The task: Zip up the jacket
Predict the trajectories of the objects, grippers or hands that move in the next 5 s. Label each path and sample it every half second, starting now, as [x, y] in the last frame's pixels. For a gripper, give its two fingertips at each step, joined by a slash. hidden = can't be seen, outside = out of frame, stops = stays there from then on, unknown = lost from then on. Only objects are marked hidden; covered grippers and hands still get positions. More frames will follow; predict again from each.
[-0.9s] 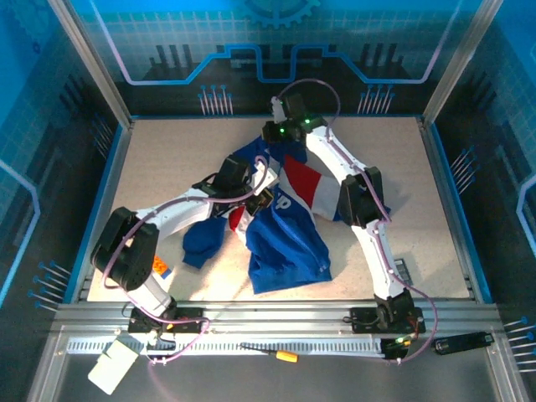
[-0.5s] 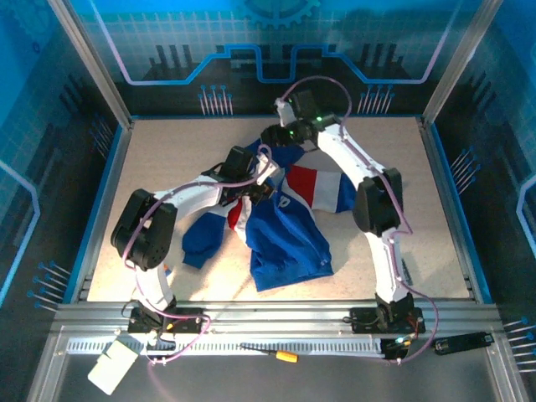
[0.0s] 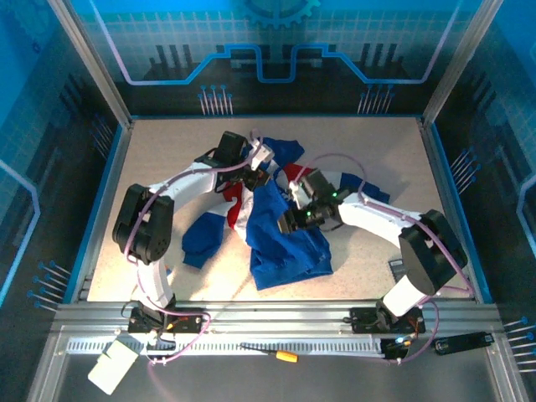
robot's left gripper: [267, 178]/[267, 178] [269, 174]/[269, 174] [267, 163]/[267, 163] [252, 143]/[260, 147] [217, 152]/[230, 157] [156, 185]/[187, 183] [154, 212]/[183, 205] [167, 201]/[195, 199] [176, 194]/[203, 195] [176, 183]/[203, 183] [177, 185]/[204, 185]
robot's right gripper: [283, 226]/[296, 223] [299, 248]/[301, 247] [299, 248]/[301, 248] [298, 218]/[311, 216] [330, 200]/[345, 199] [352, 194]/[381, 195] [356, 210]/[385, 210] [352, 198]/[380, 197] [348, 200]/[376, 197] [346, 184]/[374, 180] [346, 186]/[374, 182]

